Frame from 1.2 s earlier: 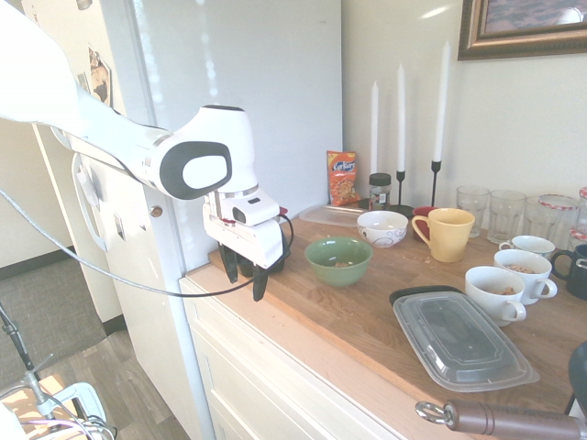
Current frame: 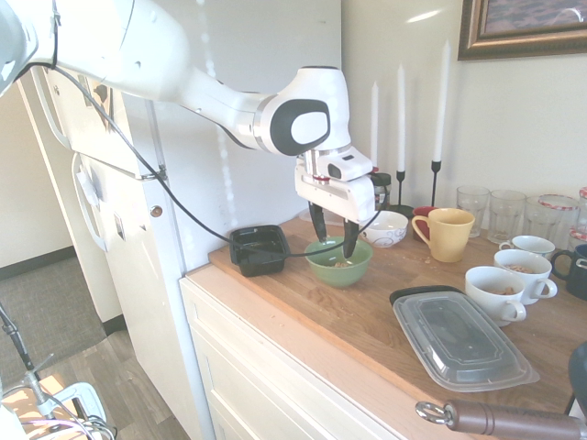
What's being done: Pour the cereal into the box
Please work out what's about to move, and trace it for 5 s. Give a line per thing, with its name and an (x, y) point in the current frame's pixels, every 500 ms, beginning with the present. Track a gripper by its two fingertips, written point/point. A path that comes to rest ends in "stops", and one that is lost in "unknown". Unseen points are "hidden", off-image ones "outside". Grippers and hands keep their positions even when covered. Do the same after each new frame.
green bowl: (338, 261) (338, 261) (338, 261) (340, 262) (344, 264) (346, 263) (343, 256) (316, 238) (283, 231) (279, 222) (283, 221)
robot gripper: (322, 241)/(348, 258) (339, 257)/(364, 276) (352, 268)/(376, 291) (354, 272)/(376, 296) (355, 275)/(368, 294) (359, 273)/(367, 286) (360, 264)/(365, 271) (334, 239)/(341, 245) (298, 224)/(306, 227) (294, 213)/(301, 213) (294, 208)/(302, 206)

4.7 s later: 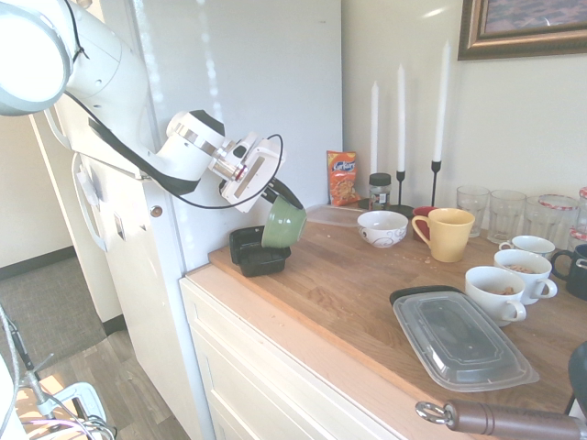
green bowl: (283, 223) (283, 219) (283, 215) (282, 221) (280, 203) (296, 203) (309, 212) (322, 236) (337, 258) (342, 260) (343, 260)
robot gripper: (296, 213)/(305, 212) (292, 205)/(299, 202) (287, 197)/(294, 192) (282, 201)/(289, 193) (283, 184)/(291, 178) (311, 193)/(319, 193) (330, 214)/(337, 220) (339, 249)/(345, 256) (352, 271)/(357, 279) (355, 273)/(361, 282) (355, 271)/(365, 284)

